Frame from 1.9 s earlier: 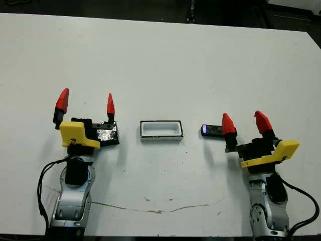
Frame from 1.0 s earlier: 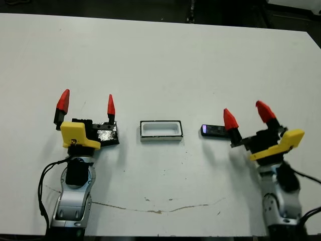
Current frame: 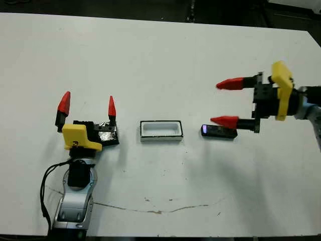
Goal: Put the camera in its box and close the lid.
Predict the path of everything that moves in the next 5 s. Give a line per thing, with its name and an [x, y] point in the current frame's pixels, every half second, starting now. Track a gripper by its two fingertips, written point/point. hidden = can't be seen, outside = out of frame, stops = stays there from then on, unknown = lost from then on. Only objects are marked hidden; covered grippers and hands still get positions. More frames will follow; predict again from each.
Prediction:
small black camera: [219, 132] [219, 132] [219, 132] [219, 132] [219, 132] [219, 132] [219, 131] [218, 131] [194, 103] [158, 116] [154, 118]
right gripper: [210, 119]/[216, 86] [212, 127]/[214, 94] [213, 133]/[212, 101] [213, 138]/[211, 106] [213, 142]/[211, 111] [212, 141]/[210, 120] [210, 138]/[210, 125] [210, 135]/[209, 124] [185, 107]/[186, 94] [151, 121]/[149, 108] [147, 123]/[146, 110]

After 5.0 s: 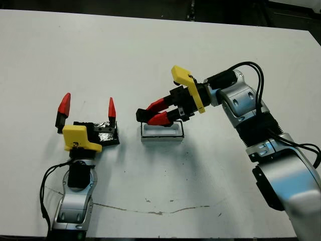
small black camera: [154, 118] [154, 116] [157, 118] [160, 123] [162, 127] stops
left gripper: [70, 93]/[111, 97] [70, 92]/[111, 96] [70, 92]/[111, 97] [70, 92]/[111, 97] [70, 93]/[111, 97] [70, 93]/[111, 97] [70, 93]/[111, 97] [70, 92]/[111, 97] [72, 88]/[110, 97] [80, 78]/[106, 100] [87, 67]/[103, 103]
right gripper: [147, 123]/[146, 110] [147, 121]/[146, 108] [150, 124]/[148, 111] [153, 128]/[152, 116] [156, 132]/[155, 120] [159, 133]/[157, 116] [161, 133]/[160, 112] [167, 125]/[169, 98] [185, 112]/[191, 85] [213, 112]/[218, 96] [240, 112]/[245, 107]

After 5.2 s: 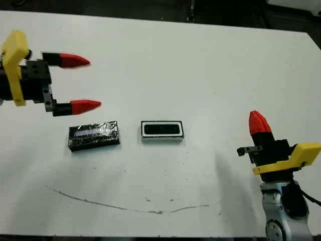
glossy black box lid: [94, 136] [94, 136] [94, 136] [94, 136] [94, 136] [94, 136] [94, 136] [95, 133] [105, 125] [121, 120] [134, 123]
left gripper: [90, 63]/[101, 104] [103, 100]/[100, 135] [107, 113]/[106, 146] [105, 114]/[107, 145] [103, 118]/[105, 149] [101, 117]/[103, 149] [97, 122]/[100, 151] [96, 122]/[101, 144] [104, 116]/[111, 135] [120, 111]/[127, 132] [132, 114]/[138, 134]
right gripper: [251, 112]/[255, 111] [252, 112]/[256, 111] [252, 114]/[256, 113] [251, 115]/[255, 114] [249, 117]/[253, 115] [248, 117]/[252, 116] [248, 117]/[252, 116] [248, 118]/[252, 116] [246, 118]/[250, 117] [244, 119]/[248, 118] [244, 120]/[248, 118]

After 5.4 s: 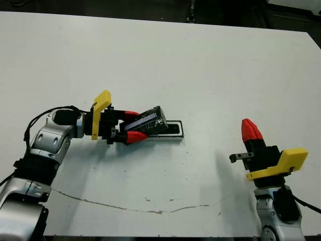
glossy black box lid: [144, 125] [147, 123] [152, 122] [154, 124] [156, 126] [162, 127] [167, 129] [168, 129] [169, 130] [162, 130] [162, 130]
left gripper: [142, 116]/[148, 137] [146, 114]/[151, 134] [151, 113]/[154, 133] [153, 115]/[157, 135] [155, 117]/[160, 137] [162, 118]/[166, 139] [168, 119]/[172, 141] [171, 116]/[174, 141] [174, 112]/[176, 142] [163, 113]/[169, 142] [122, 115]/[131, 141]

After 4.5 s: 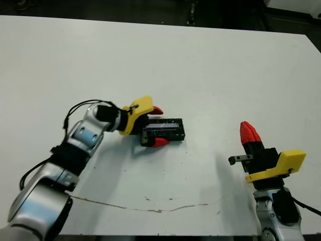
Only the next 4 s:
left gripper: [163, 113]/[169, 142] [122, 115]/[131, 141] [103, 75]/[123, 100] [135, 65]/[160, 77] [161, 96]/[172, 99] [164, 119]/[167, 121] [165, 120]/[168, 121] [116, 83]/[119, 84] [87, 92]/[91, 93]
right gripper: [241, 123]/[245, 121] [241, 122]/[245, 120] [240, 122]/[244, 120] [239, 122]/[243, 120] [239, 122]/[243, 121] [239, 122]/[243, 121] [238, 122]/[242, 120] [247, 108]/[251, 107] [255, 99]/[260, 98]

